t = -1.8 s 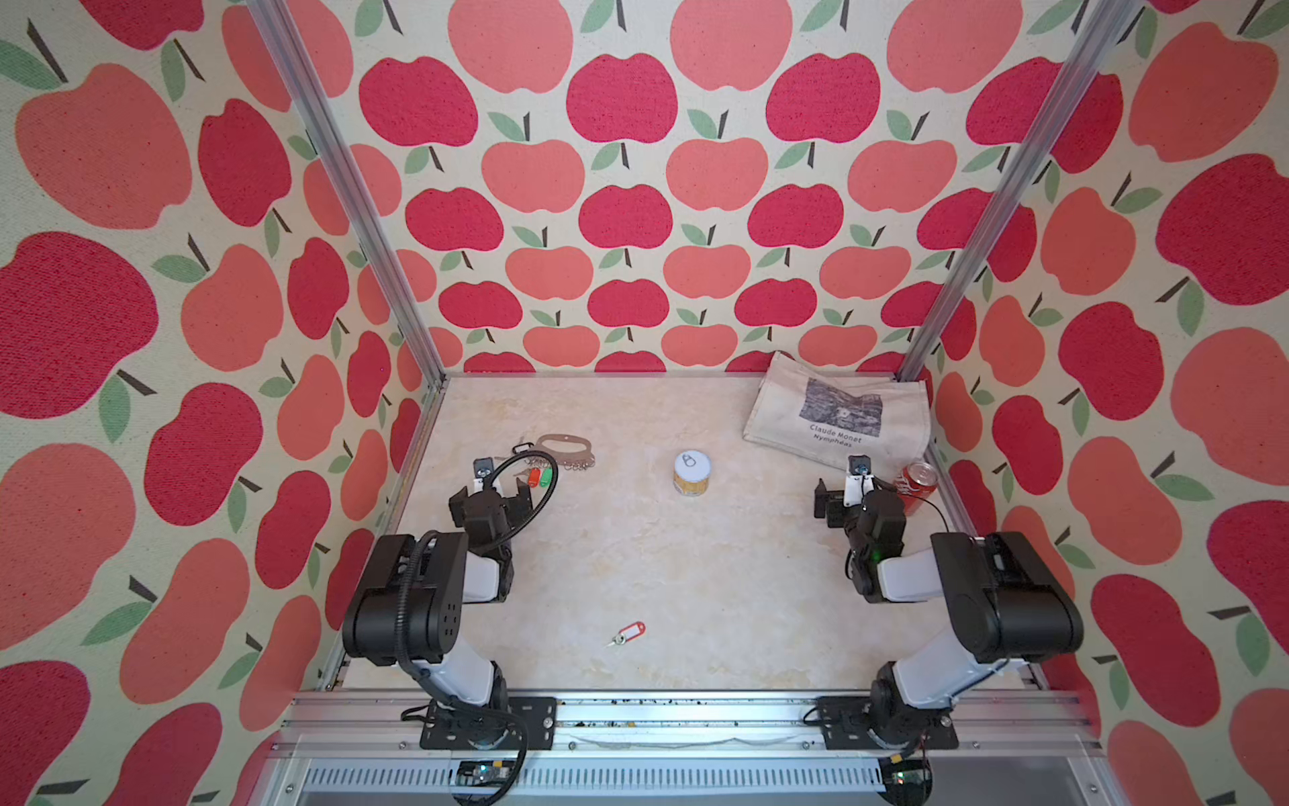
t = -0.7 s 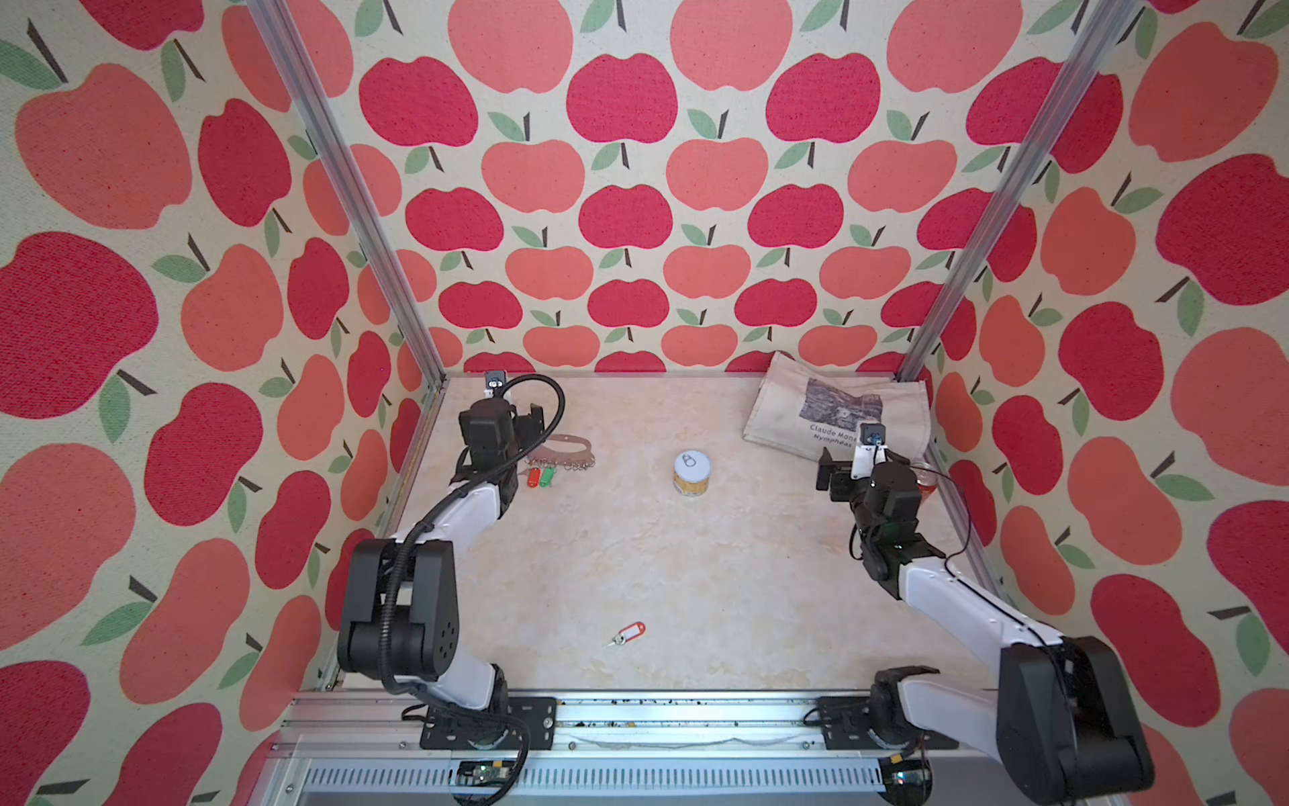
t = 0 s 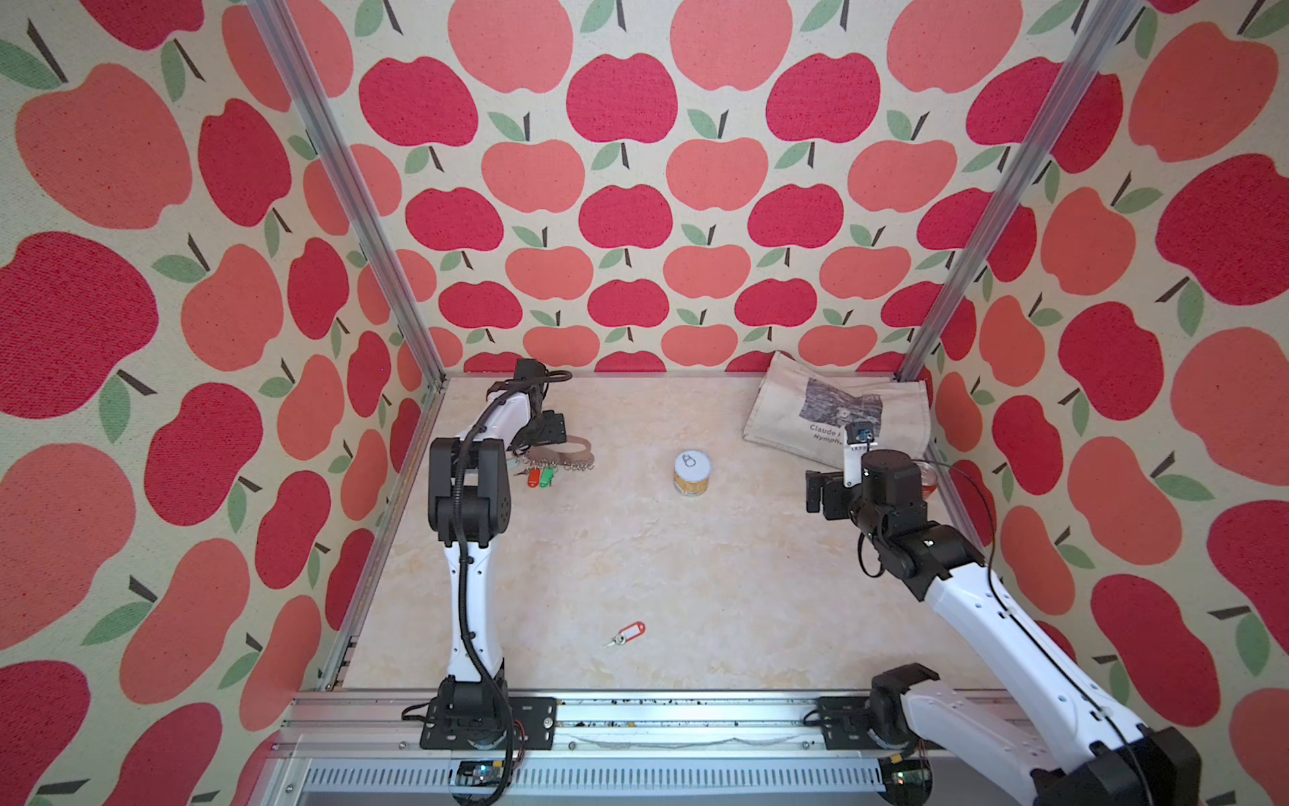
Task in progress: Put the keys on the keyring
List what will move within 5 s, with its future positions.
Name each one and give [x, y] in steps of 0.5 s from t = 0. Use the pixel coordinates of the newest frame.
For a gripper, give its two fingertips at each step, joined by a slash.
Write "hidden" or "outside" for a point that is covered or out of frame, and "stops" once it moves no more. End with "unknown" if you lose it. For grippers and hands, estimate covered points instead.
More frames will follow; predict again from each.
metal key organizer with rings and tagged keys: [558, 455] [558, 455] [558, 466] [560, 515] [564, 528] [569, 531] [577, 529] stops
robot's left gripper: [518, 444]/[557, 439] [519, 449]/[556, 445] [530, 454]/[558, 455] [546, 512]/[573, 514] [561, 532]/[593, 534] [566, 553]/[598, 551] [588, 550]/[616, 549] [587, 533]/[610, 534] [595, 535]/[611, 538] [590, 529]/[601, 530] [587, 534]/[596, 533]

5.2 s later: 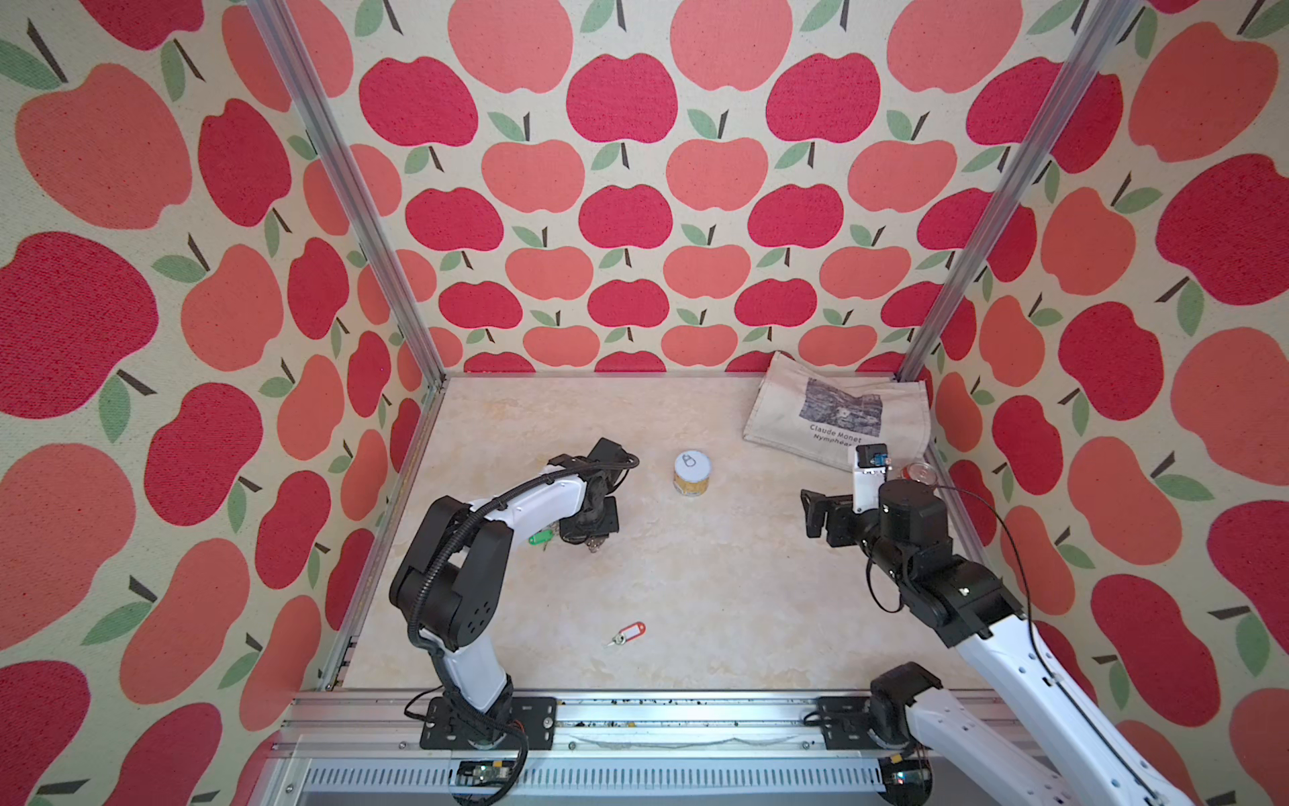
metal key organizer with rings and tagged keys: [580, 528] [580, 528] [580, 528] [581, 526] [591, 513] [600, 500] [611, 493] [616, 489] [623, 493] [629, 506] [627, 505]
robot's left gripper: [587, 534]/[597, 533] [586, 535]/[595, 534] [588, 537]/[591, 536] [588, 537]/[588, 537] [588, 519]/[588, 518] [588, 482]/[589, 482] [601, 460]/[601, 460] [612, 462]/[613, 462] stops
robot's right gripper: [804, 493]/[858, 489] [803, 494]/[857, 490] [802, 496]/[856, 491] [802, 495]/[857, 491] [790, 499]/[842, 491] [726, 511]/[768, 485] [642, 511]/[673, 467] [627, 474]/[663, 440] [647, 451]/[687, 423] [639, 514]/[664, 474] [622, 553]/[632, 507]

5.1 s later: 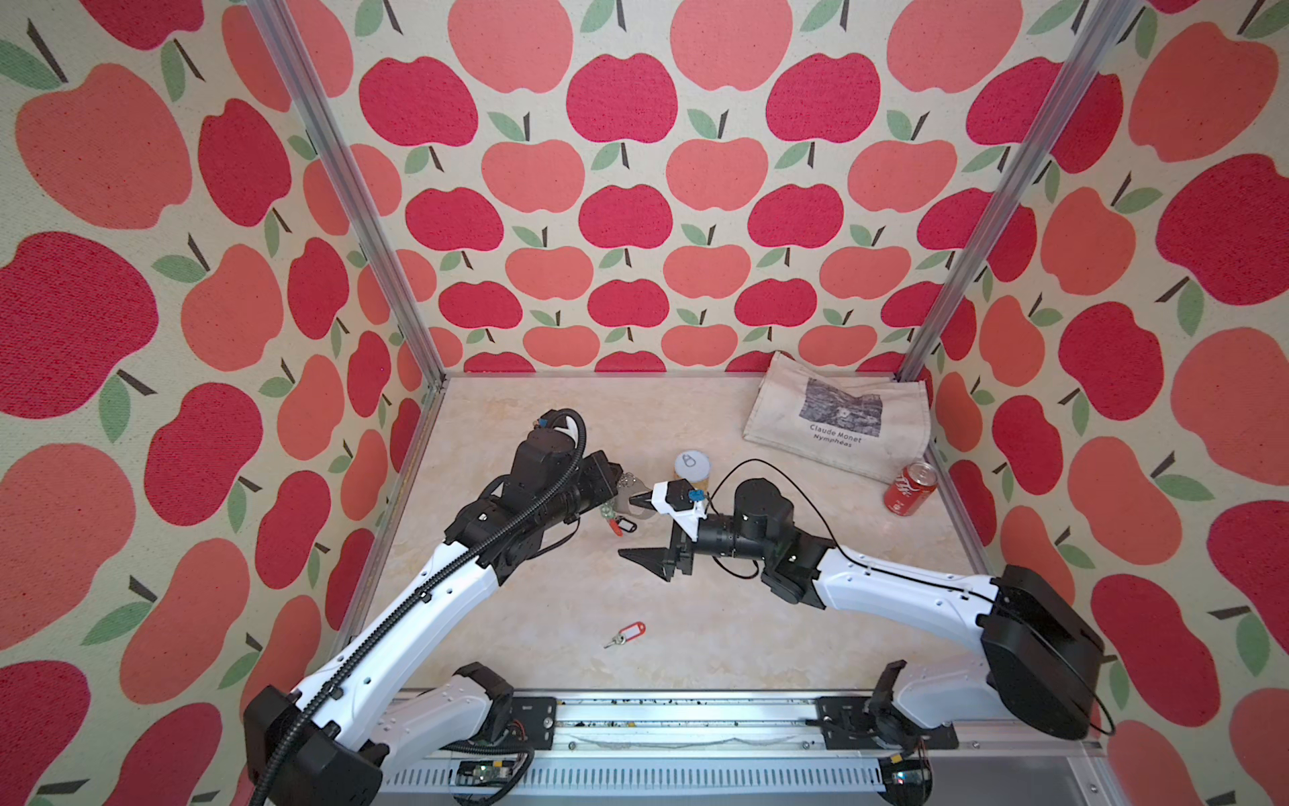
metal key organizer with rings and tagged keys: [626, 504] [618, 506] [622, 508] [626, 510] [628, 511] [630, 512] [653, 530] [662, 537] [668, 535] [675, 534] [679, 542]
robot's left gripper: [620, 469]/[620, 469] [623, 479]/[623, 478] [626, 480]/[626, 480] [626, 479]/[626, 479] [628, 479]/[628, 479] [600, 488]/[612, 482] [596, 485]/[616, 479] [656, 498]/[672, 504] [658, 497]/[669, 505] [669, 503]/[673, 506] [674, 503]/[675, 505]
robot's right gripper: [620, 550]/[631, 502] [628, 519]/[643, 479] [633, 506]/[641, 481] [635, 498]/[640, 485] [638, 489]/[640, 484] [642, 489]/[642, 488] [664, 515]/[664, 514] [668, 521]/[668, 520] [674, 508]/[674, 507] stops

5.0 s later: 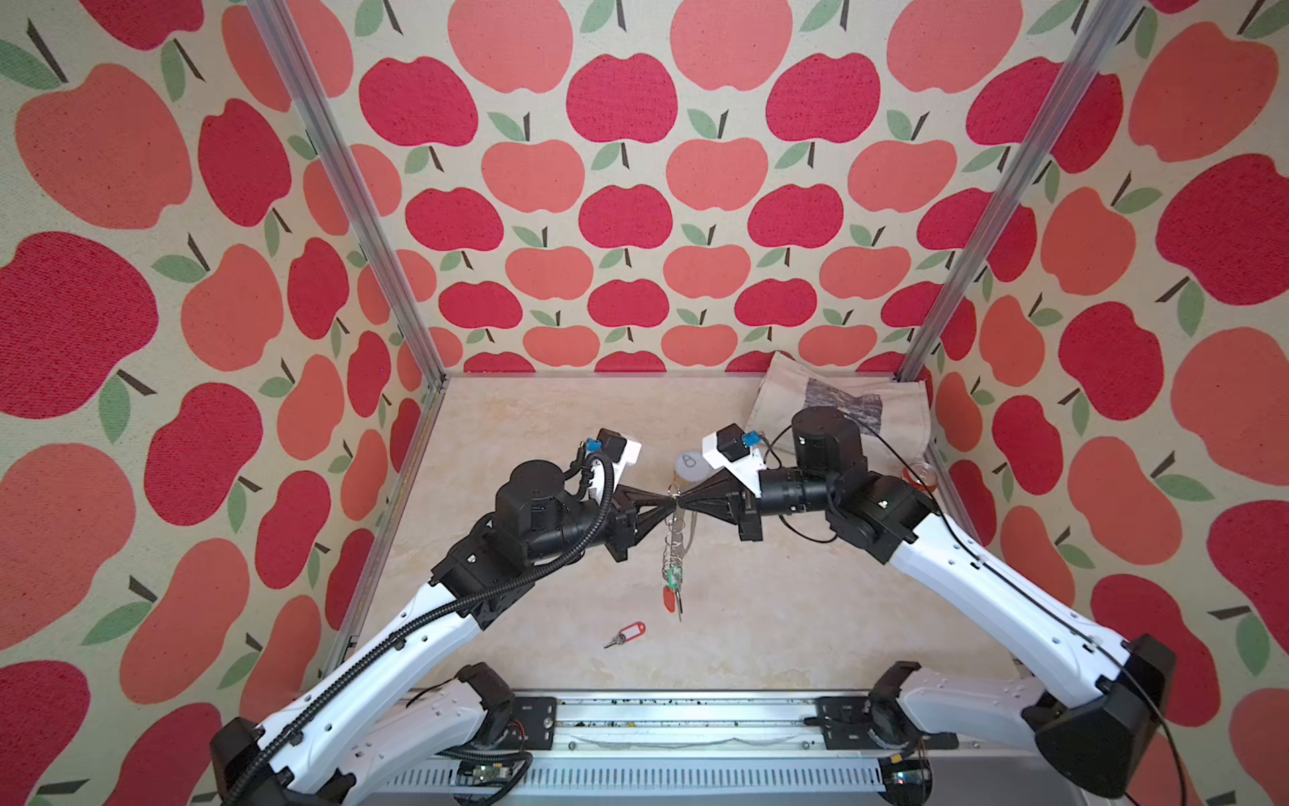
metal key organizer with rings and tagged keys: [679, 542] [687, 540] [679, 534] [673, 537] [667, 540] [668, 541] [673, 544] [695, 541] [714, 540] stops
robot's left gripper: [674, 503]/[675, 505] [676, 504]/[676, 505] [679, 509]/[679, 510] [676, 524]/[677, 524] [677, 526]/[678, 527] [680, 533]/[681, 534] [679, 519]/[684, 534] [687, 507]/[694, 530] [703, 514]/[709, 538] [709, 506]/[713, 525] [716, 509]/[718, 520]
robot's right gripper: [680, 502]/[680, 502] [682, 503]/[682, 501] [698, 529]/[702, 495] [701, 533]/[701, 509] [694, 537]/[693, 518] [690, 535]/[690, 532] [693, 533]/[693, 532] [714, 527]/[714, 526] [722, 517]/[722, 516] stops

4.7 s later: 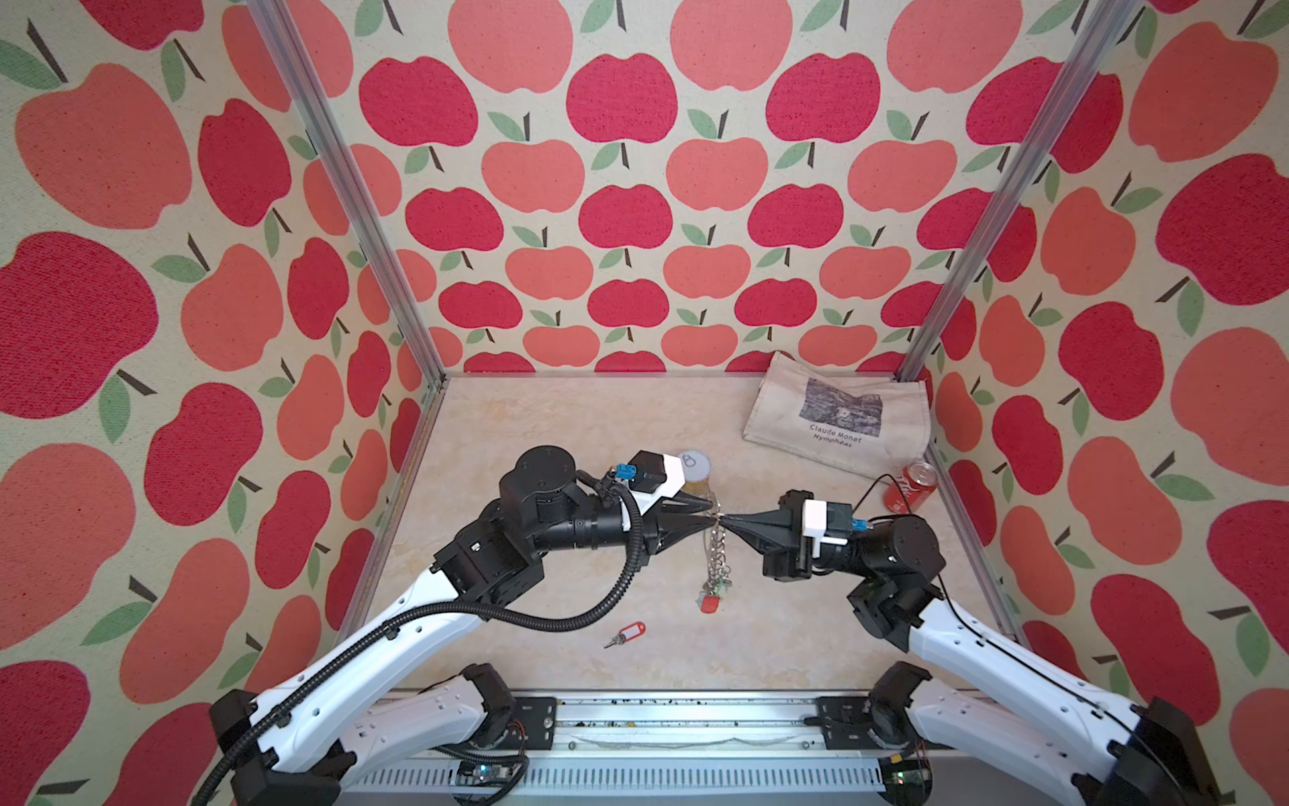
robot's left gripper: [711, 506]/[714, 521] [717, 513]/[718, 518] [716, 521]/[716, 522] [720, 532]/[720, 533] [710, 531]/[710, 531] [712, 535]/[712, 536] [712, 537]/[712, 538] [712, 538]/[712, 539] [691, 507]/[698, 530] [710, 516]/[715, 534] [724, 520]/[727, 534]
robot's right gripper: [722, 519]/[722, 519] [722, 520]/[722, 519] [718, 531]/[719, 511] [716, 540]/[718, 521] [725, 548]/[728, 526] [715, 548]/[717, 529] [711, 546]/[712, 535] [712, 542]/[712, 541] [729, 521]/[729, 520] stops

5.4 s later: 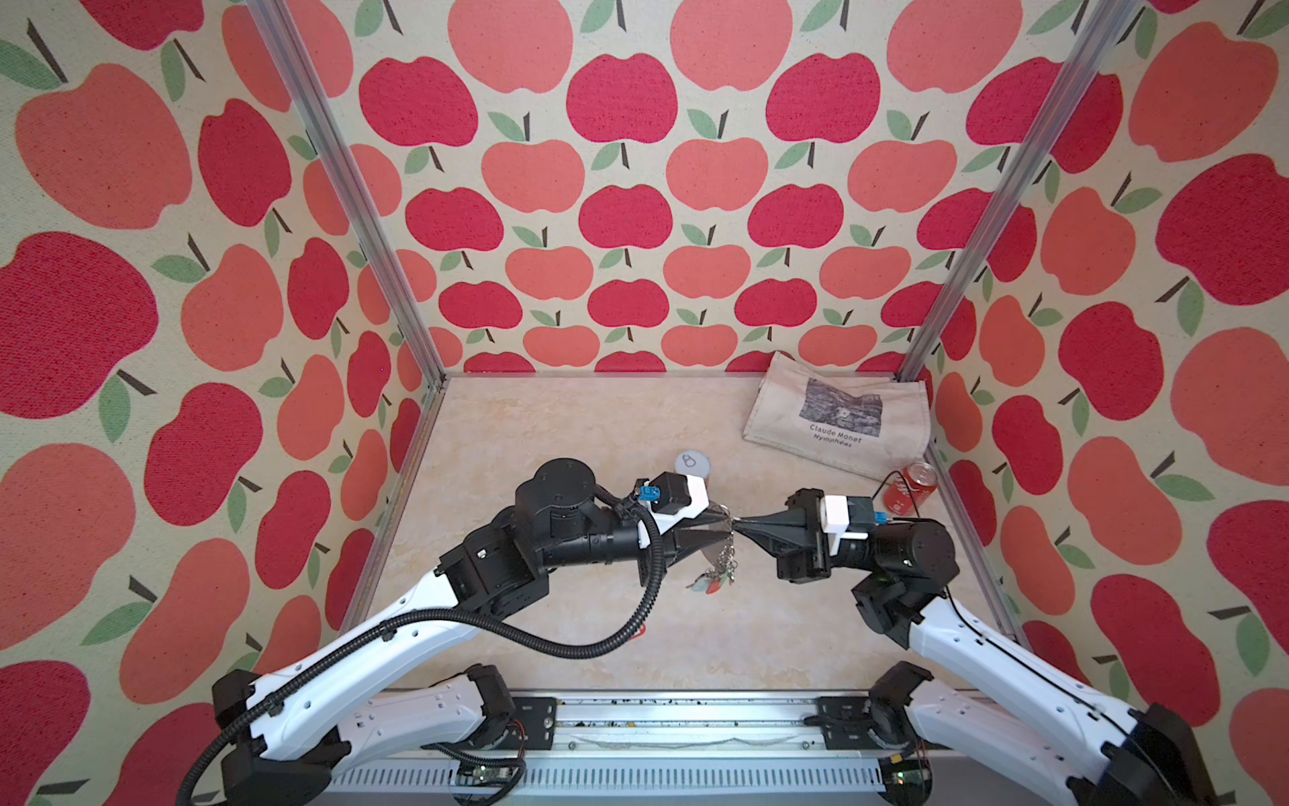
metal key organizer with rings and tagged keys: [717, 544] [722, 549] [724, 552] [721, 553] [718, 554] [714, 553] [708, 549] [677, 537] [640, 519] [605, 509] [584, 514]
robot's left gripper: [723, 517]/[727, 532] [721, 509]/[725, 526] [728, 527]/[729, 528] [732, 539]/[732, 540] [721, 543]/[721, 544] [719, 542]/[719, 542] [718, 539]/[718, 540] [681, 536]/[682, 537] [646, 503]/[647, 503] [586, 477]/[586, 478] [555, 479]/[556, 480]
robot's right gripper: [735, 525]/[735, 524] [732, 529]/[732, 528] [732, 529]/[732, 528] [733, 545]/[734, 519] [742, 565]/[744, 538] [739, 561]/[742, 539] [733, 550]/[737, 531] [730, 556]/[739, 522] [685, 587]/[694, 549] [644, 640]/[666, 598] [632, 649]/[657, 602]

